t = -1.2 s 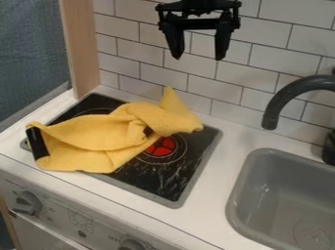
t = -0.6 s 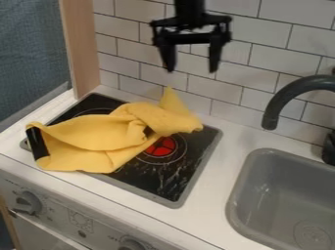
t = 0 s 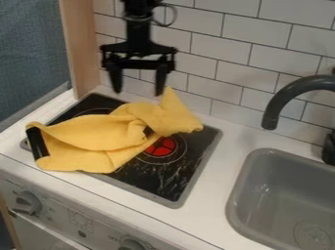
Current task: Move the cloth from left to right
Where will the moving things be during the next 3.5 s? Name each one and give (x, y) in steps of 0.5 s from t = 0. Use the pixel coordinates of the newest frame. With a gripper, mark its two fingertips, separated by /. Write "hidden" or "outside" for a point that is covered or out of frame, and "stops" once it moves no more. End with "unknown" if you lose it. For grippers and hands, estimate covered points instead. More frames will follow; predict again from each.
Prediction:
yellow cloth: (114, 135) (114, 135) (115, 133) (123, 130) (140, 138) (163, 163) (165, 170) (163, 172)
black robot gripper: (117, 93)/(158, 95) (109, 113)/(146, 114) (111, 126)/(145, 125) (120, 127)/(152, 125) (134, 135)/(167, 137) (147, 162)/(184, 168) (146, 160)/(185, 167) (141, 151)/(181, 157)

